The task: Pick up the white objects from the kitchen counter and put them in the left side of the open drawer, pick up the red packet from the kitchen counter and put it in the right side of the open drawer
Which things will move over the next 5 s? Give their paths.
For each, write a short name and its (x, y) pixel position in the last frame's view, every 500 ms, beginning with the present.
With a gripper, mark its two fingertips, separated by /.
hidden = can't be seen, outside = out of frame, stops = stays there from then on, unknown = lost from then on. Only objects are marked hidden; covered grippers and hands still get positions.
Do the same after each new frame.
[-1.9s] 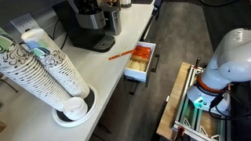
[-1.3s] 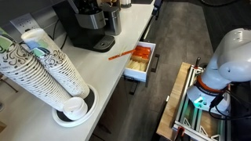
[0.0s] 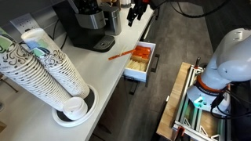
gripper: (138, 19)/(130, 25) (134, 26)/(126, 32) (134, 26)/(126, 32) (134, 32)/(125, 37) (130, 40)/(118, 43) (126, 45)/(115, 48) (126, 48)/(115, 49) (125, 49)/(119, 50) (124, 50)/(119, 50) (121, 50)/(119, 51) (120, 51)/(119, 51)

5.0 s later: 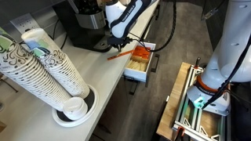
white stick packets: (120, 51) (120, 51) (120, 51) (120, 51) (120, 51) (119, 49) (119, 44) (128, 46) (139, 53) (140, 57) (141, 61)
gripper: (120, 51)/(119, 51) (120, 49)/(119, 49) (123, 49)/(117, 49) (125, 51)/(116, 51) (122, 51)/(119, 51) (121, 51)/(119, 51) (121, 46)/(118, 46) (129, 48)/(127, 48) (140, 56)/(137, 56) (145, 62)/(143, 62) (141, 61)/(139, 61)

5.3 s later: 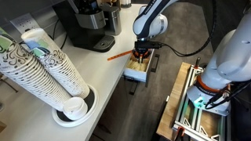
gripper: (142, 63)/(139, 63) (142, 63)/(139, 63) (142, 64)/(140, 64) (144, 62)/(137, 62) (143, 53)/(132, 53) (135, 45)/(123, 44) (134, 45)/(123, 43) (131, 50)/(119, 47) (127, 55)/(116, 52) (124, 56)/(118, 54) (122, 54)/(121, 54)

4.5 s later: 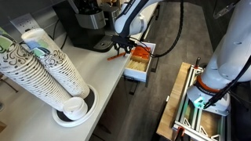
long red packet: (120, 55) (121, 53) (123, 51) (126, 49) (128, 47) (134, 45) (142, 44) (148, 47) (148, 49) (145, 48) (143, 49)
gripper: (124, 56)/(118, 54) (122, 54)/(121, 54) (125, 51)/(124, 50) (128, 47)/(127, 47) (128, 47)/(127, 47) (133, 44)/(133, 44) (142, 44)/(142, 44) (147, 48)/(147, 47) (147, 51)/(146, 51) (145, 49)/(145, 49) (143, 50)/(141, 48)

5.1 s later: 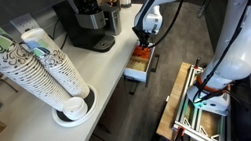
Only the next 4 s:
gripper: (143, 50)/(141, 47) (146, 47)/(142, 42) (148, 51)/(143, 45) (147, 52)/(144, 50) (142, 51)/(142, 50) (143, 50)/(140, 46) (145, 44)/(139, 39) (146, 40)/(137, 36) (148, 36)/(137, 35)

